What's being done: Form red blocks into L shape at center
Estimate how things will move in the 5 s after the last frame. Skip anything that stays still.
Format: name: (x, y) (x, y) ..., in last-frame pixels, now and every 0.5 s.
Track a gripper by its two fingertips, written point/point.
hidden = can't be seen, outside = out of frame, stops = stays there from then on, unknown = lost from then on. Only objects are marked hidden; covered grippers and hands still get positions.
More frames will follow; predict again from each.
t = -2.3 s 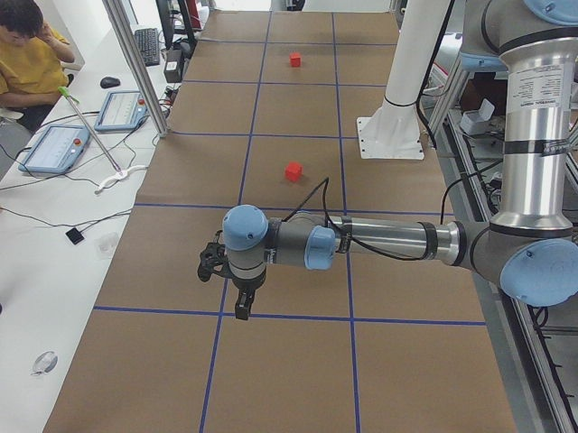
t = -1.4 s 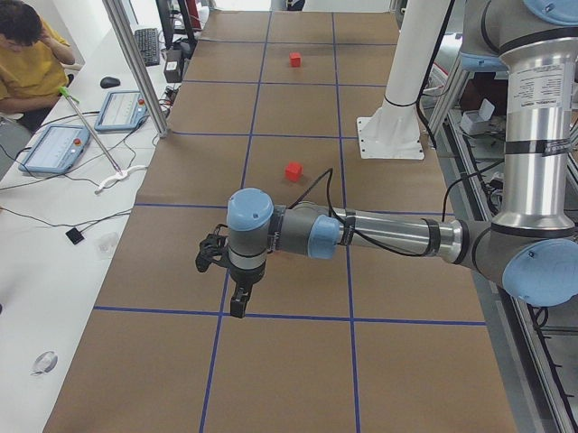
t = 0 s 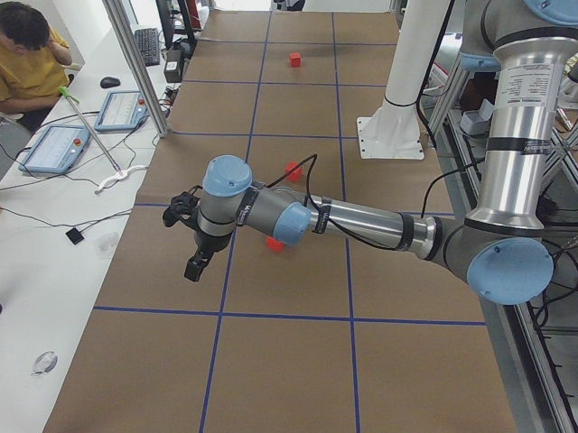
red cube: (295, 60) (295, 60) (295, 60) (295, 60) (295, 60) (295, 60) (285, 64) (277, 72) (281, 95) (289, 114) (297, 130)
robot's left gripper: (195, 278)/(214, 252) (204, 271)/(223, 244) (204, 270)/(223, 244) (205, 271)/(224, 245) (207, 273)/(226, 247) stops
robot's right gripper: (278, 12)/(275, 5) (280, 27)/(278, 20) (286, 43)/(285, 36) (293, 57)/(291, 48) (295, 63)/(292, 55) (295, 65)/(293, 60) (289, 67)/(288, 62) (274, 77)/(273, 71) (279, 99)/(280, 93) (289, 127)/(291, 119) (296, 134)/(297, 127)

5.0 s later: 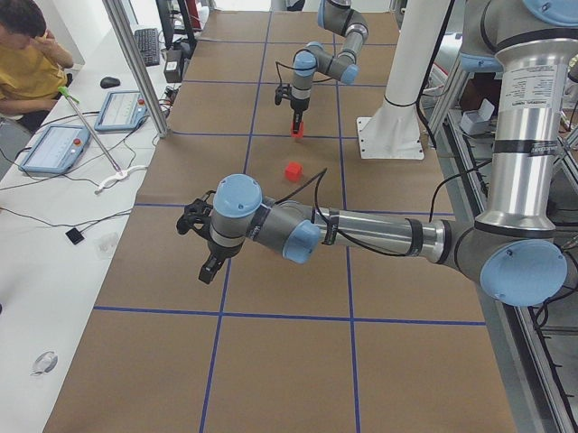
robot's left gripper: (209, 277)/(228, 250) (209, 278)/(228, 250) (209, 278)/(228, 251) (209, 279)/(228, 252) (208, 277)/(227, 250) (209, 241)/(229, 219) (239, 193)/(254, 173) (262, 171)/(275, 154) (279, 172)/(290, 156) (287, 175)/(297, 161) (290, 174)/(298, 162)
robot's right gripper: (296, 134)/(297, 126) (296, 135)/(297, 128) (296, 135)/(297, 128) (296, 136)/(297, 126) (292, 133)/(294, 120) (269, 96)/(272, 85) (255, 52)/(254, 42) (261, 22)/(258, 13) (276, 11)/(273, 3) stops

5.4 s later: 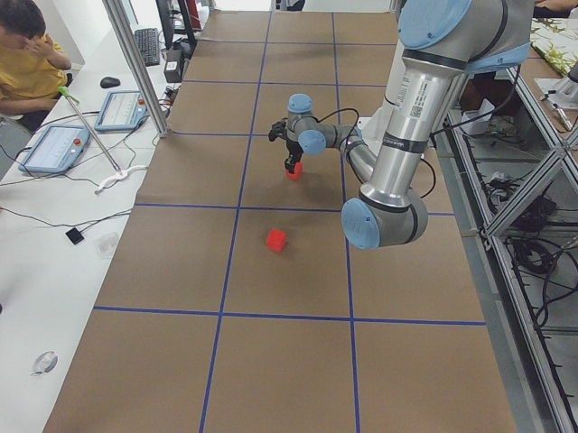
red cube: (294, 170) (292, 151) (288, 136) (283, 126) (280, 120) (282, 126) (282, 127) (283, 128) stops
robot's left gripper: (291, 173)/(297, 163) (289, 159)/(294, 151) (284, 131)/(288, 123) (279, 121)/(282, 113) (278, 124)/(280, 116) (280, 129)/(282, 121) (282, 130)/(284, 123) (282, 131)/(284, 123) stops

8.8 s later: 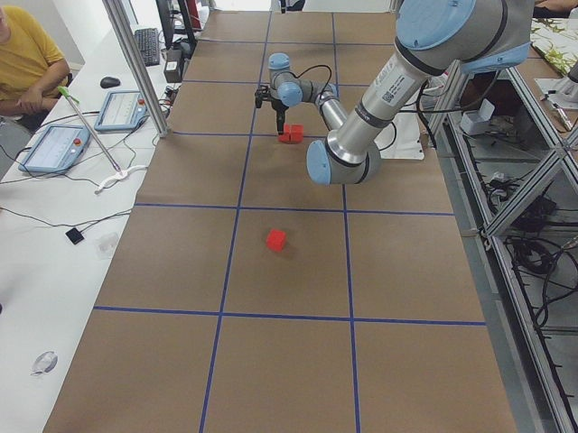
robot's left gripper: (281, 134)/(282, 121) (279, 132)/(283, 117) (268, 171)/(279, 156) (263, 219)/(278, 202) (269, 241)/(280, 222) (266, 247)/(275, 227) (267, 246)/(276, 226) (273, 244)/(282, 225) (277, 246)/(286, 228) (279, 248)/(288, 231) (280, 247)/(287, 233)

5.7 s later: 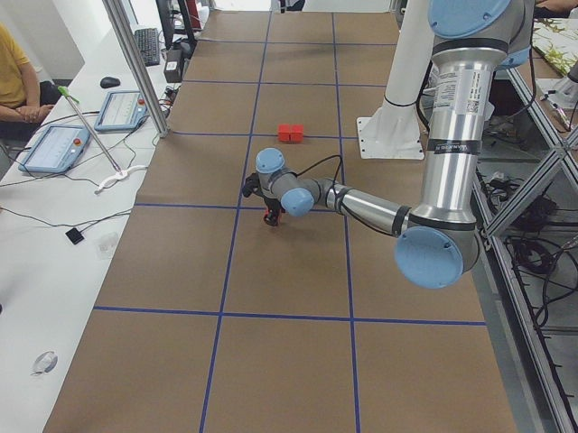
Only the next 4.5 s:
red cube: (273, 215) (265, 200) (260, 189) (262, 187) (263, 185) (264, 181) (268, 165) (271, 149) (275, 143) (279, 138)
robot's left gripper: (275, 224)/(282, 213) (266, 202)/(276, 193) (252, 197)/(266, 193) (254, 196)/(269, 193) (256, 195)/(270, 192) (259, 190)/(273, 187) (261, 172)/(275, 171) (265, 153)/(278, 154) (270, 146)/(282, 147) (273, 143)/(285, 144)

